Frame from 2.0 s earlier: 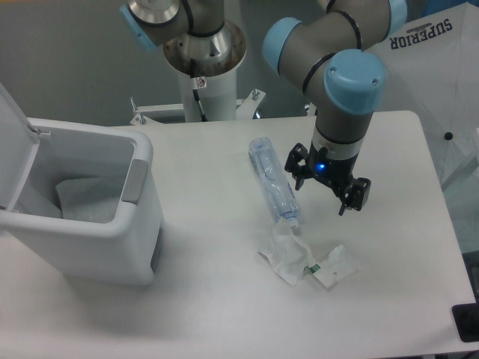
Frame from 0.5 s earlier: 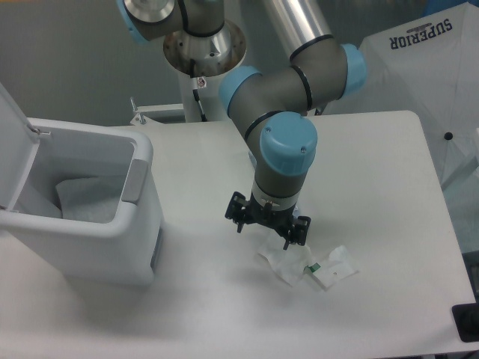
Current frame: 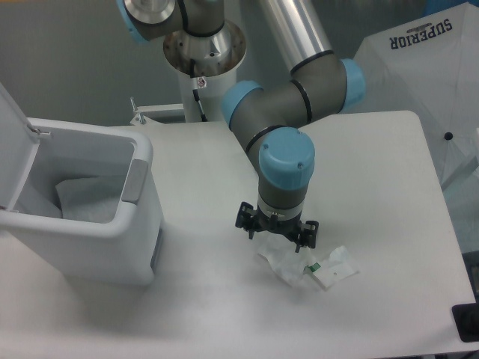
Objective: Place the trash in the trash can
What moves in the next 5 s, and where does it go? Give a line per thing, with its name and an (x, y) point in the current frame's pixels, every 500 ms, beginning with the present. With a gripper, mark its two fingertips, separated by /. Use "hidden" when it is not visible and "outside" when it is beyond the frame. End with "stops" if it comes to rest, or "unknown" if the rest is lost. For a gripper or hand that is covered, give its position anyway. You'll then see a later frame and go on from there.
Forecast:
crumpled white plastic wrapper: (305, 260) (305, 260) (305, 260) (305, 260) (298, 274) (279, 283) (252, 290) (219, 283) (193, 269) (144, 245) (121, 226)
clear plastic water bottle: hidden (274, 182) (274, 182) (278, 180) hidden (290, 177) stops
gripper: (295, 248)/(253, 236) (308, 245)/(266, 234) (318, 238)/(277, 233) (316, 237)/(281, 236) (304, 239)/(296, 239) (292, 247)/(292, 247) (266, 250)/(266, 250) (242, 248)/(242, 248) (218, 233)/(218, 233) (180, 213)/(180, 213) (125, 188)/(125, 188)

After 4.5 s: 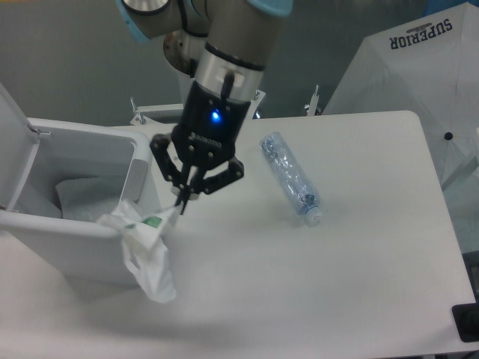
crumpled white plastic wrapper: (144, 245) (121, 226) (99, 207) (86, 197) stops
gripper: (180, 213)/(180, 213) (125, 188)/(125, 188) (99, 186)/(87, 178) (129, 188)/(79, 158) (210, 187)/(154, 165) (295, 217)/(243, 203) (333, 214)/(288, 213) (344, 211)/(303, 215) (347, 213)/(307, 221) (337, 215)/(300, 224) (324, 214)/(299, 221)

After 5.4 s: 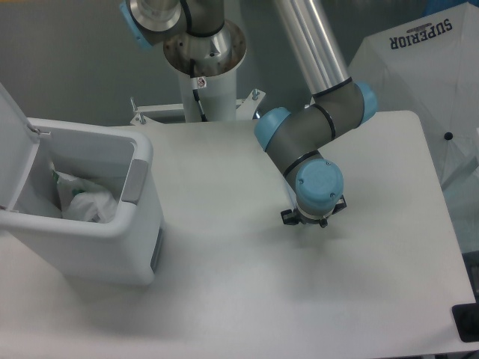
clear plastic water bottle: (293, 177) (292, 178) (274, 198) (249, 223) (217, 228) (156, 189) (79, 169) (57, 185) (94, 194) (103, 190) (112, 187)
gripper: (320, 215)/(303, 220) (311, 220)/(308, 221) (296, 243)/(294, 244) (268, 262)/(267, 262) (242, 264)/(242, 264) (162, 201)/(162, 201) (63, 174)/(63, 174) (36, 193)/(35, 191) (71, 211)/(28, 172) (154, 202)/(95, 158) (257, 195)/(195, 161)

